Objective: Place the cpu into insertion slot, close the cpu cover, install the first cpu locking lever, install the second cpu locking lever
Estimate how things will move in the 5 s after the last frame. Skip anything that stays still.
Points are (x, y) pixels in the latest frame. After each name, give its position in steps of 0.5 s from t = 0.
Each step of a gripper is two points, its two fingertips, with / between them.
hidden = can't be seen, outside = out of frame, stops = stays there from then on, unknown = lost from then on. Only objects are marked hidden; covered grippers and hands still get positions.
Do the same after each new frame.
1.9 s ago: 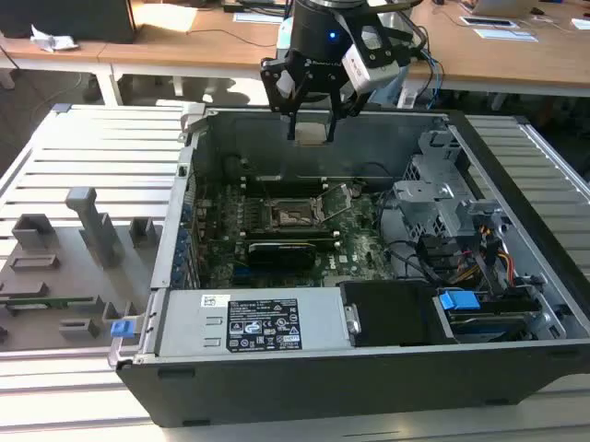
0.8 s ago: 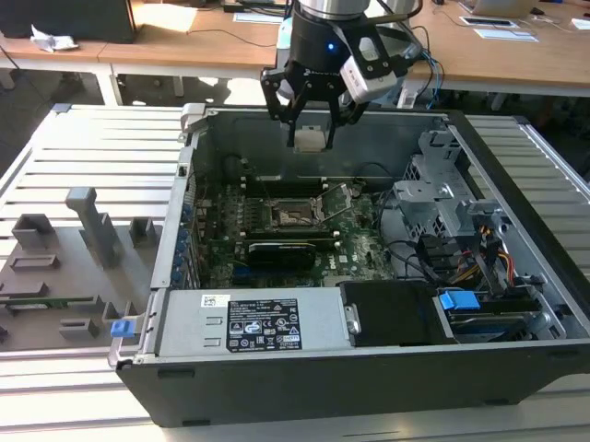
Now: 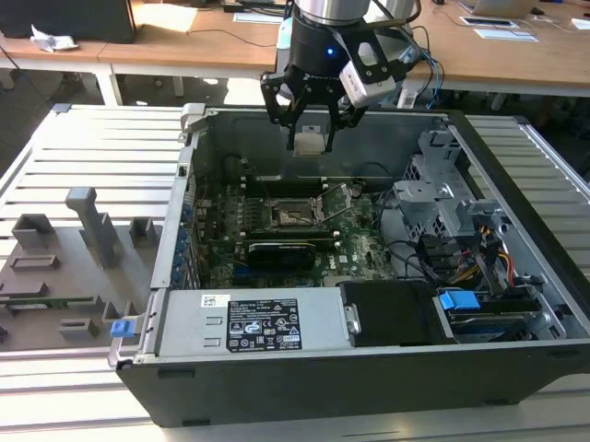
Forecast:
silver square CPU: (309, 145) (309, 150) (308, 152) (308, 154) (308, 156) (308, 159) (307, 161) (307, 163) (307, 165) stops
gripper: (324, 150)/(292, 149) (324, 154)/(292, 153) (323, 155)/(292, 154) (323, 157)/(292, 156) (323, 160)/(292, 159) (322, 163)/(292, 162) (322, 166)/(291, 164) (322, 167)/(291, 166) (321, 169)/(291, 168) (321, 172)/(291, 171) (321, 174)/(291, 173)

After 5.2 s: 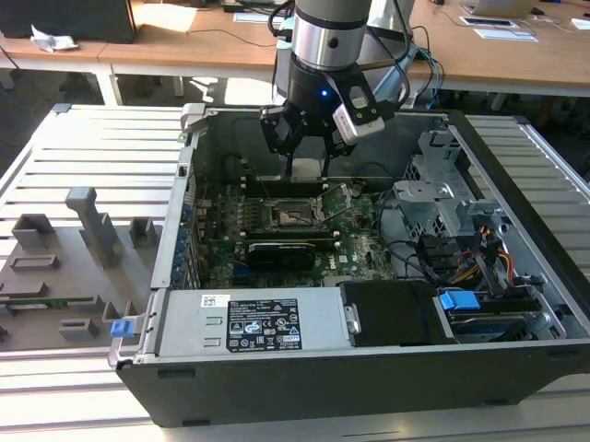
silver square CPU: (306, 170) (305, 174) (305, 177) (305, 180) (304, 182) (304, 185) stops
gripper: (321, 175)/(291, 174) (320, 179)/(290, 178) (320, 181)/(290, 180) (319, 184)/(290, 183) (319, 186)/(290, 185) (319, 189)/(290, 189) stops

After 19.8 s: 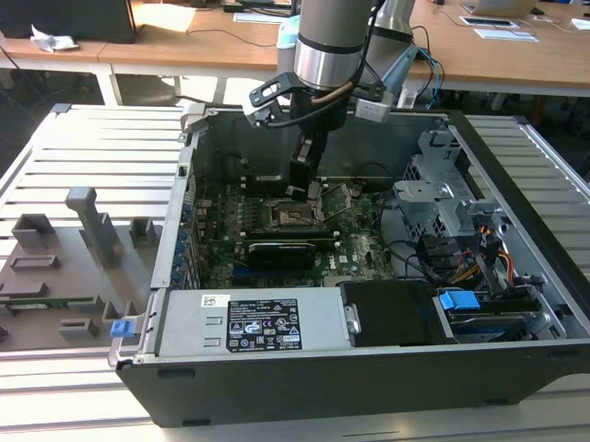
gripper: (300, 200)/(308, 183) (301, 200)/(308, 183) (303, 201)/(306, 183) (305, 202)/(305, 184) (306, 202)/(305, 184) (307, 202)/(304, 184) (308, 202)/(304, 184) (307, 205)/(304, 186) (307, 208)/(304, 189) stops

